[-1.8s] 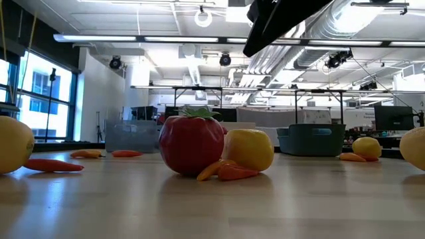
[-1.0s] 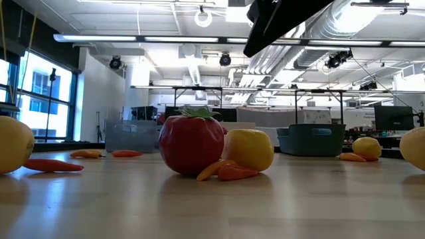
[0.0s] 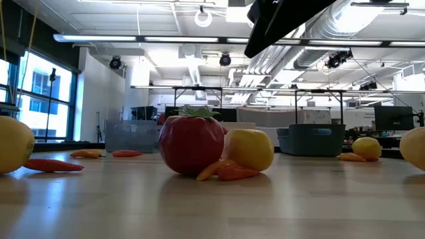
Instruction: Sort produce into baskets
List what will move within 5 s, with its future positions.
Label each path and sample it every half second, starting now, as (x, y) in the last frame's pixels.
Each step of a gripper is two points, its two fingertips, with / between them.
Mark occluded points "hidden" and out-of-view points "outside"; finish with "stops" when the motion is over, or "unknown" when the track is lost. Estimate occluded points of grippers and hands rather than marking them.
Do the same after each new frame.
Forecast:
red tomato: hidden hidden hidden (20, 138) (68, 123) (124, 100) (180, 77) (201, 85) (221, 106) (222, 125) (222, 137)
robot's left gripper: outside outside outside (21, 88)/(21, 88) (70, 91)/(70, 91) (140, 74)/(140, 74) (187, 62)/(187, 62) (215, 70)/(215, 70) (219, 94)/(219, 94) (218, 121)/(218, 121) (221, 120)/(221, 120)
robot's right gripper: (269, 41)/(250, 55) (276, 47)/(255, 58) (278, 56)/(262, 61) (245, 84)/(244, 84) (248, 93)/(248, 93) (276, 85)/(276, 85) (274, 86)/(274, 86) (267, 92)/(267, 92) (264, 97)/(264, 97) (264, 100)/(264, 100) (264, 101)/(264, 101)

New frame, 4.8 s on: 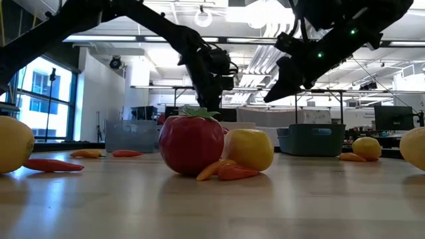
robot's left gripper: (220, 123)/(220, 123) (226, 110)/(227, 110) (242, 99)/(243, 99) (254, 90)/(254, 90) (260, 92)/(260, 92) (243, 72)/(243, 72) (206, 65)/(206, 65) (198, 65)/(198, 65) (196, 68)/(196, 68) (192, 76)/(192, 76) (191, 79)/(191, 79)
robot's right gripper: (264, 101)/(264, 101) (264, 101)/(264, 101) (264, 104)/(264, 104) (262, 103)/(262, 103) (258, 100)/(258, 100) (258, 99)/(258, 99) (254, 95)/(257, 96) (243, 67)/(245, 77) (205, 65)/(215, 83) (187, 86)/(202, 96) (187, 123)/(199, 123)

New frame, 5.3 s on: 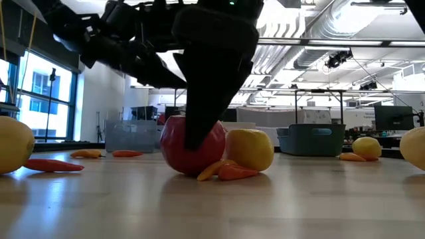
red tomato: (193, 143) (196, 104) (206, 114) (217, 125) (227, 135) (234, 138) hidden hidden hidden hidden hidden
robot's left gripper: (186, 85)/(186, 85) (174, 79)/(174, 79) (167, 81)/(167, 81) (165, 87)/(165, 87) stops
robot's right gripper: (195, 147)/(201, 140) (197, 100)/(203, 103) (229, 95)/(234, 94) (234, 124)/(237, 124) (230, 134)/(234, 132) (244, 135)/(245, 133) (240, 123)/(241, 121) (216, 120)/(216, 120) (214, 130)/(214, 130) (212, 116)/(212, 116) (212, 126)/(212, 126)

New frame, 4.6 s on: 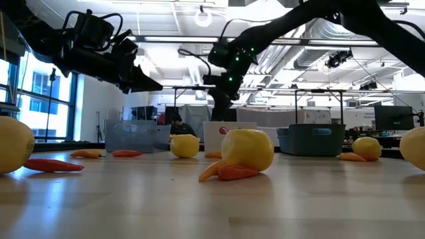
yellow lemon: (367, 148) (367, 148) (367, 148) (367, 148) (367, 148) (367, 148) (367, 148) (368, 148) (351, 148) (347, 148) (347, 148)
red chili pepper: (366, 158) (366, 158) (366, 158) (366, 158) (366, 158) (366, 158) (366, 158) (366, 158) (373, 157) (377, 158) (377, 158)
robot's right gripper: (213, 119)/(213, 119) (213, 126)/(213, 126) (211, 113)/(211, 113) (212, 100)/(212, 100) (265, 99)/(265, 99) (330, 121)/(341, 120) (342, 144)/(367, 134) (349, 152)/(373, 140) (363, 153)/(371, 147) (355, 135)/(356, 134) (347, 138)/(347, 127)

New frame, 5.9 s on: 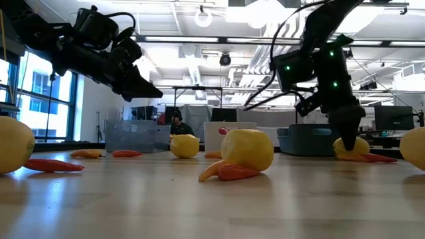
yellow lemon: (351, 148) (295, 108) (290, 119) (291, 135) hidden hidden hidden hidden hidden hidden hidden
yellow lemon: (185, 146) (185, 146) (185, 146) (185, 146) (185, 146) (185, 146) (188, 146) (193, 146) (197, 145) (222, 118) (272, 97)
robot's right gripper: (348, 147)/(346, 144) (285, 99)/(288, 98) (286, 117)/(292, 117) (283, 133)/(292, 132) (284, 106)/(292, 105) (258, 106)/(259, 107) (204, 120)/(217, 123) (177, 134)/(195, 132) (181, 151)/(194, 150) (193, 114)/(203, 115) (268, 105)/(275, 100)

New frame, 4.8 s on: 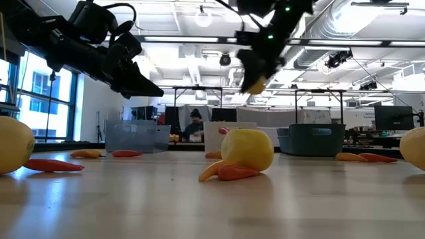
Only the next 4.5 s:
yellow lemon: (254, 84) (299, 116) hidden hidden hidden hidden hidden hidden hidden hidden
yellow lemon: (247, 151) (247, 151) (247, 151) (247, 151) (247, 151) (247, 151) (247, 151) (251, 146) (261, 135) (291, 114)
robot's left gripper: (163, 94)/(163, 94) (163, 94)/(163, 94) (163, 95)/(163, 94) (161, 97)/(161, 97) (161, 98)/(161, 97) (158, 102)/(158, 101) stops
robot's right gripper: (243, 92)/(252, 90) (293, 128)/(297, 121) (298, 137)/(304, 131) (303, 137)/(310, 130) (282, 110)/(284, 109) (268, 85)/(269, 88) (241, 102)/(250, 115) (241, 157)/(249, 154) (252, 124)/(254, 126) (292, 99)/(298, 97)

